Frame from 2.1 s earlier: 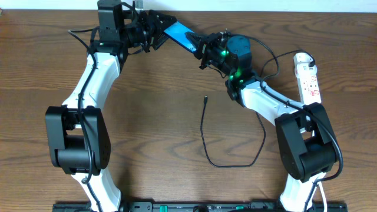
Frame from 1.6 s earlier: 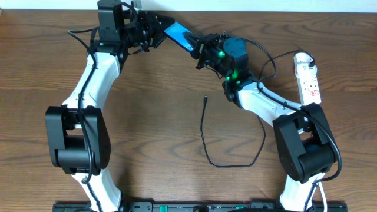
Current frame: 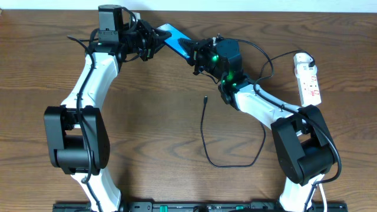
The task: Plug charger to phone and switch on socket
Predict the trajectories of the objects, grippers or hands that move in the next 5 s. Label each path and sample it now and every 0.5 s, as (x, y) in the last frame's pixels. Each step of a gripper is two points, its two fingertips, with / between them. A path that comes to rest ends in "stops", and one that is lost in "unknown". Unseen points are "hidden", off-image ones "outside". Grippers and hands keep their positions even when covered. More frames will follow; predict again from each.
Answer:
blue-screen smartphone: (176, 42) (174, 42) (173, 42) (173, 43) (167, 44) (162, 45) (156, 44) (153, 43) (153, 43) (154, 43) (157, 41)
black charging cable: (247, 114) (247, 114) (247, 114) (247, 114) (247, 114) (247, 114) (247, 114) (247, 114) (245, 113) (243, 112) (239, 109)
robot's left gripper: (172, 37)/(172, 36) (173, 40)/(175, 35) (174, 37)/(174, 36) (174, 37)/(174, 36) (171, 38)/(171, 37) (164, 38)/(164, 38) (154, 36)/(154, 35) (154, 36)/(154, 36) (154, 36)/(154, 36) (154, 36)/(154, 36) (155, 30)/(155, 29)
robot's right gripper: (179, 40)/(178, 41) (175, 40)/(174, 41) (175, 39)/(175, 41) (174, 35)/(172, 47) (196, 24)/(197, 40) (200, 71)/(212, 83) (205, 98)/(215, 104) (193, 108)/(202, 113) (192, 106)/(197, 109) (197, 105)/(197, 105) (187, 91)/(187, 91)

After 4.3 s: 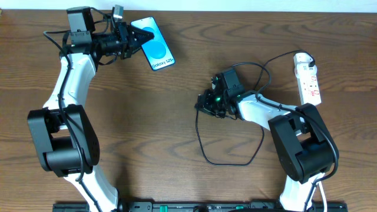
blue-screen smartphone: (153, 44) (156, 42) (158, 40) (162, 38) (166, 37) (166, 37) (166, 36) (166, 36) (167, 37) stops
black charging cable: (244, 113) (241, 110) (237, 107) (234, 105) stops
robot's left gripper: (154, 36)/(154, 36) (154, 34)/(154, 34) (157, 32)/(157, 32) (160, 31)/(160, 31) (168, 30)/(168, 30) (168, 30)/(168, 30) (168, 30)/(168, 30) (168, 31)/(168, 30) (168, 31)/(168, 30) (172, 32)/(172, 31) (172, 32)/(172, 31)
robot's right gripper: (194, 107)/(194, 107) (190, 88)/(190, 88) (180, 92)/(180, 92) (179, 87)/(179, 87) (179, 84)/(179, 84) (179, 83)/(179, 83) (178, 84)/(178, 84) (180, 87)/(180, 87) (180, 84)/(180, 84) stops

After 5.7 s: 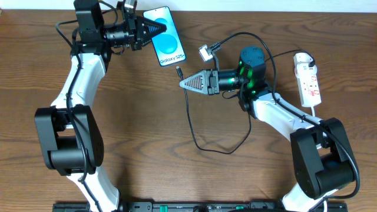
blue-screen smartphone: (164, 36) (169, 38) (168, 37) (171, 37) (171, 38) (171, 39) (171, 43) (169, 50) (169, 57) (168, 71) (162, 84)
black charging cable: (234, 103) (234, 103) (233, 102) (234, 102) (234, 102) (234, 102) (235, 104) (235, 106) (236, 108) (238, 113) (239, 116)
robot's left gripper: (166, 30)/(166, 30) (171, 31)/(171, 31) (171, 31)/(171, 31) (174, 31)/(174, 31) (174, 32)/(174, 32) (174, 34)/(174, 33) (172, 37)/(172, 37) (170, 38)/(170, 38) (169, 52)/(169, 51) (166, 70)/(167, 70) (159, 78)/(160, 78)
robot's right gripper: (180, 84)/(180, 84) (180, 84)/(180, 84) (180, 81)/(180, 81) (182, 78)/(182, 78) (184, 78)/(184, 78) (183, 79)/(183, 79) (183, 78)/(183, 78) (183, 79)/(183, 78) (192, 74)/(194, 75) (194, 77)/(201, 80) (191, 80)/(202, 83)

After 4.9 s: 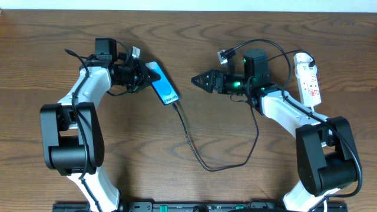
blue-screen smartphone: (162, 83) (163, 87) (164, 92) stops
robot's left gripper: (160, 78)/(160, 77) (160, 83)/(161, 82) (161, 88)/(162, 88) (162, 91)/(164, 88) (158, 93)/(162, 89) (152, 93)/(159, 87) (144, 92)/(151, 86) (113, 59)/(127, 51) (108, 63)/(132, 50) stops
robot's right gripper: (191, 80)/(202, 82) (191, 81)/(202, 84) (191, 82)/(203, 84) (191, 82)/(203, 84) (191, 82)/(203, 84) (191, 83)/(203, 85) (194, 87)/(206, 89) (225, 76)/(232, 77) (307, 72)/(307, 72) (324, 77)/(324, 77) (319, 76)/(319, 76)

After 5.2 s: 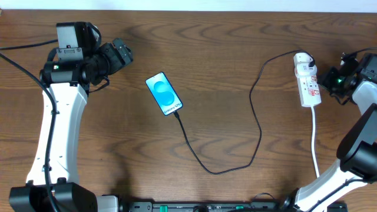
robot's right gripper: (317, 77)/(317, 77) (317, 77)/(317, 77) (314, 78)/(314, 78) (313, 75)/(313, 75) (312, 76)/(312, 76) (311, 76)/(311, 76) (311, 76)/(311, 76) (311, 76)/(311, 76) (314, 76)/(314, 76) (333, 75)/(333, 75) (316, 72)/(316, 72)

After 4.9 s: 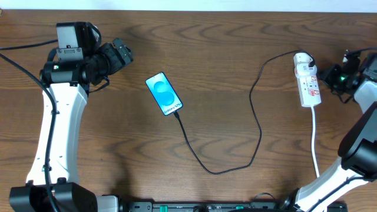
robot's right gripper: (317, 72)/(317, 72) (318, 73)/(318, 73) (316, 72)/(316, 72) (313, 75)/(313, 75) (312, 75)/(312, 75) (311, 76)/(311, 76) (311, 76)/(311, 76) (309, 78)/(309, 78) (321, 74)/(321, 74) (351, 48)/(352, 48) (262, 76)/(287, 72)

